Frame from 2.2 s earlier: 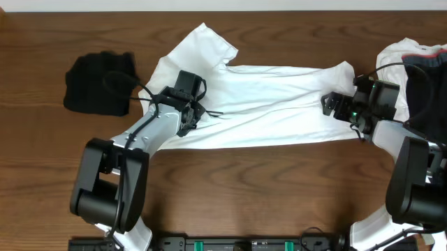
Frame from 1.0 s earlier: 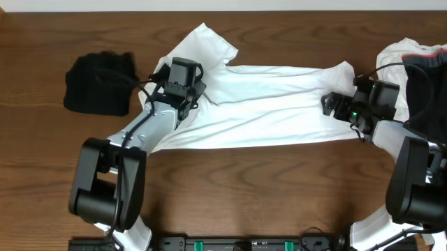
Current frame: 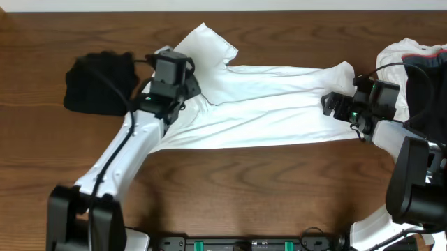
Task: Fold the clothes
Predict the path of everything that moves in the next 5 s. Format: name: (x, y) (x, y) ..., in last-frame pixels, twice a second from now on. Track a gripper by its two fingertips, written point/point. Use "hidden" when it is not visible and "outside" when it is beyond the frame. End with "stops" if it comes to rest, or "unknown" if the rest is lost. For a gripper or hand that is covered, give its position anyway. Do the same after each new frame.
white t-shirt: (244, 102) (244, 102) (244, 102) (244, 102) (244, 102) (244, 102) (244, 102) (244, 102) (244, 102) (249, 106) (264, 119)
robot's left gripper: (177, 85)/(188, 79) (150, 124)/(162, 117) (154, 133)/(170, 125) (164, 136)/(183, 128) (155, 123)/(180, 113) (156, 114)/(182, 106) (157, 104)/(184, 97) (150, 122)/(163, 119) (164, 126)/(165, 126) stops
robot's right gripper: (323, 99)/(349, 106) (323, 99)/(349, 106) (323, 99)/(349, 106) (323, 99)/(349, 106) (323, 99)/(349, 106) (333, 88)/(354, 102) (345, 81)/(376, 95) (339, 116)/(339, 116) (303, 126)/(303, 126) (304, 138)/(304, 138) (328, 165)/(328, 165)

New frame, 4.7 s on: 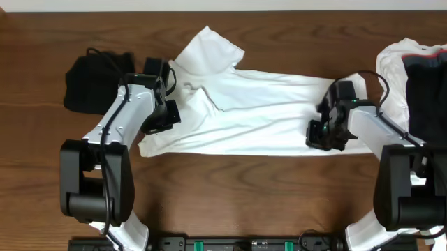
white t-shirt: (253, 109) (272, 126) (272, 126) (272, 126) (272, 126) (272, 126) (272, 125) (272, 125) (272, 125) (272, 125) (266, 126)
robot's left gripper: (165, 127)/(166, 127) (167, 127)/(167, 127) (172, 117)/(172, 116) (148, 116)/(150, 115) (148, 117)/(150, 115) (145, 117)/(148, 115) (148, 115)/(151, 112) (177, 112)/(183, 111) (186, 122)/(191, 120) (192, 124)/(198, 123) (186, 129)/(187, 128)
robot's right gripper: (312, 149)/(312, 149) (332, 169)/(332, 169) (302, 124)/(303, 124) (224, 99)/(240, 90) (225, 112)/(227, 111) (241, 108)/(241, 108) (240, 110)/(255, 104) (283, 102)/(308, 98) (330, 113)/(356, 118) (333, 117)/(360, 123) (333, 118)/(360, 124)

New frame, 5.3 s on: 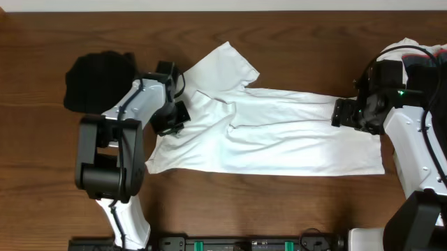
white t-shirt: (261, 126) (254, 126) (254, 126) (254, 126) (254, 126) (248, 124) (245, 123) stops
robot's left gripper: (176, 132)/(177, 131) (169, 133)/(169, 132) (144, 75)/(163, 70) (173, 50)/(187, 48) (186, 75)/(198, 74) (178, 81)/(190, 79) (170, 80)/(182, 79) (171, 31)/(193, 31) (178, 40)/(199, 44) (182, 56)/(201, 61) (187, 60)/(194, 62)

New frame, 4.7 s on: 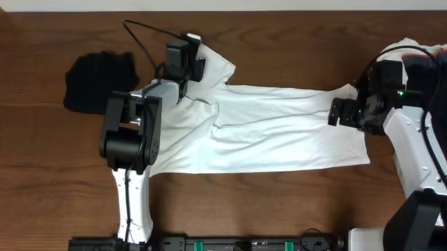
white t-shirt: (245, 123) (244, 123) (244, 123) (244, 123) (244, 123) (244, 123) (244, 123) (243, 124) (241, 129) (239, 139) (239, 142)
robot's left gripper: (184, 56)/(199, 60) (190, 62)/(191, 62) (189, 62)/(190, 62) (189, 62)/(190, 62) (187, 63)/(189, 63) (187, 63)/(189, 63) (187, 63)/(188, 63) (175, 55)/(175, 55) (165, 83)/(165, 83) (161, 116)/(162, 116) (155, 134)/(156, 134)
robot's right gripper: (329, 116)/(363, 124) (329, 116)/(363, 124) (336, 121)/(372, 125) (334, 87)/(367, 91) (331, 71)/(357, 75) (333, 82)/(351, 85) (344, 85)/(344, 85) (346, 83)/(346, 83) (349, 106)/(349, 106) (344, 127)/(344, 127) (348, 142)/(348, 142)

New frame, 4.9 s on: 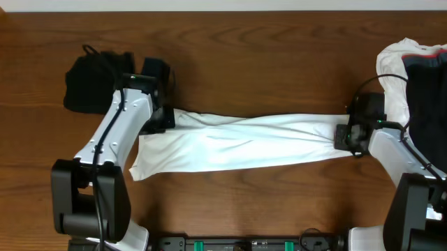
white t-shirt: (239, 141) (241, 146) (240, 149) stops
robot's left gripper: (156, 130)/(157, 130) (151, 138)/(152, 138) (152, 153)/(153, 152) (153, 157)/(154, 157) (147, 166)/(159, 164) (146, 148)/(160, 145) (152, 126)/(165, 122) stops
robot's right gripper: (346, 141)/(346, 141) (354, 140)/(354, 140) (353, 141)/(353, 141) (351, 142)/(351, 142) (347, 144)/(361, 148) (344, 129)/(362, 134) (310, 103)/(312, 103) (249, 122)/(249, 122) (235, 145)/(235, 145) (239, 162)/(239, 162) (230, 144)/(230, 144)

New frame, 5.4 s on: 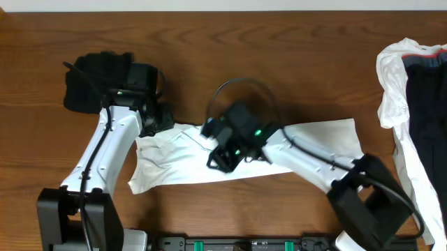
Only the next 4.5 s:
robot's right gripper: (207, 168)/(215, 158) (202, 158)/(208, 145) (201, 159)/(204, 150) (198, 164)/(198, 164) (200, 173)/(200, 173) (196, 181)/(201, 170) (189, 167)/(195, 155) (189, 163)/(193, 154) (194, 158)/(194, 158) (195, 162)/(204, 153)

